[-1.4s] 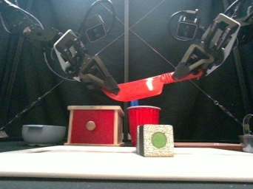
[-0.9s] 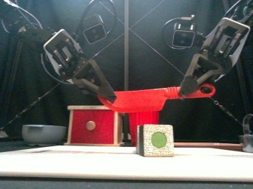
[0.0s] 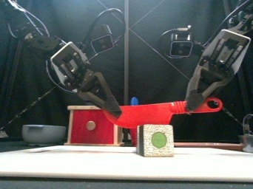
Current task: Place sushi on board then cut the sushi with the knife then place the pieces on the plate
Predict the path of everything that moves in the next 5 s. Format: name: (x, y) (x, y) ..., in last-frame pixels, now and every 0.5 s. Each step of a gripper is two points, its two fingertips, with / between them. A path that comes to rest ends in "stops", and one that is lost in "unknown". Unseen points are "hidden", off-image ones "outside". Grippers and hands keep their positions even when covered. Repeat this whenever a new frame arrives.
red plastic knife: (160, 113) (161, 113) (161, 113) (162, 112) (162, 113) (162, 114) (164, 116) (164, 121) (162, 127) (161, 133) (159, 126)
robot's left gripper: (124, 110)/(123, 108) (126, 110)/(125, 108) (126, 108)/(126, 106) (126, 109)/(126, 107) (126, 109)/(126, 107) (126, 109)/(126, 107) (126, 110)/(125, 109) (126, 115)/(126, 114) (124, 123)/(123, 122) (123, 130)/(122, 129) (125, 123)/(124, 123)
robot's right gripper: (185, 101)/(184, 103) (185, 103)/(184, 104) (183, 101)/(182, 102) (183, 102)/(182, 103) (183, 103)/(183, 104) (184, 105)/(184, 106) (186, 108)/(185, 109) (186, 114)/(186, 115) (186, 119)/(185, 120) (186, 131)/(185, 132) (183, 123)/(182, 124)

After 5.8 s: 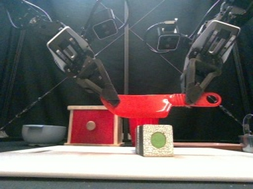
red plastic knife: (158, 105) (161, 110) (162, 114) (162, 128) (161, 134) (162, 122) (164, 107) (165, 114) (167, 121) (169, 128) (173, 125)
robot's left gripper: (122, 99)/(120, 97) (122, 106)/(120, 103) (123, 111)/(121, 109) (122, 122)/(119, 121) (122, 131)/(120, 131) (124, 118)/(123, 116) (125, 98)/(123, 95) (125, 99)/(122, 95) (125, 108)/(122, 105) (123, 126)/(120, 124) (124, 124)/(120, 121)
robot's right gripper: (187, 98)/(186, 99) (193, 104)/(192, 105) (193, 106)/(192, 107) (195, 120)/(193, 122) (196, 129)/(194, 130) (192, 119)/(191, 120) (193, 99)/(192, 101) (199, 95)/(197, 97) (201, 102)/(199, 104) (207, 124)/(205, 125) (214, 121)/(211, 123)

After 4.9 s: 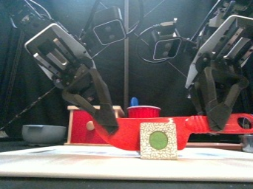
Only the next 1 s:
red plastic knife: (173, 131) (173, 100) (190, 75)
robot's left gripper: (123, 124)/(120, 122) (129, 91)/(126, 87) (131, 75)/(126, 63)
robot's right gripper: (214, 122)/(212, 123) (209, 90)/(207, 92) (221, 71)/(219, 73)

